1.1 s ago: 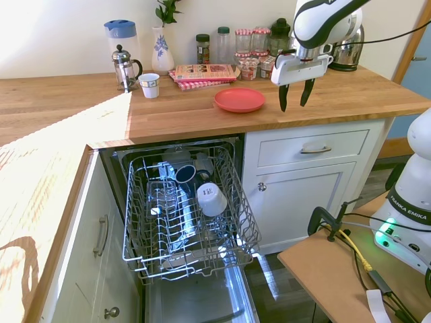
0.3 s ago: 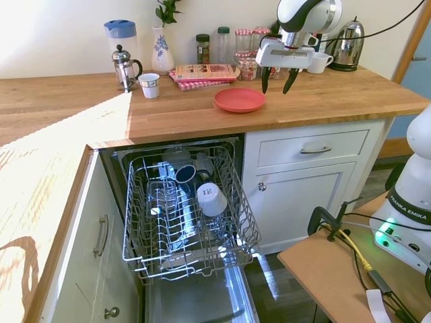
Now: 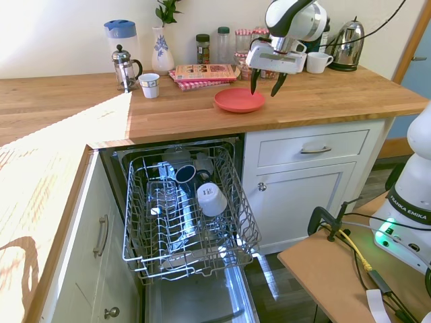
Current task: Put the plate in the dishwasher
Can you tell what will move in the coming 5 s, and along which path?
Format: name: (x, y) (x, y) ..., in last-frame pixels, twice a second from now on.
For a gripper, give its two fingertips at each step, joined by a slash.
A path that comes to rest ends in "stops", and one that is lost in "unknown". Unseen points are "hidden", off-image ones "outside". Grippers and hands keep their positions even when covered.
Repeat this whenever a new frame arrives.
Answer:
red plate: (240, 100) (240, 100) (238, 100) (234, 101) (230, 101) (222, 98) (202, 78) (184, 88) (173, 153) (171, 186) (175, 210)
robot gripper: (253, 94)/(272, 96) (243, 99)/(263, 100) (240, 99)/(261, 100) (242, 100)/(256, 101) (244, 101)/(251, 102) (241, 96)/(244, 96) (218, 66)/(222, 63) (195, 65)/(199, 60) (173, 122)/(176, 118) (168, 166)/(170, 162) (173, 196)/(174, 191)

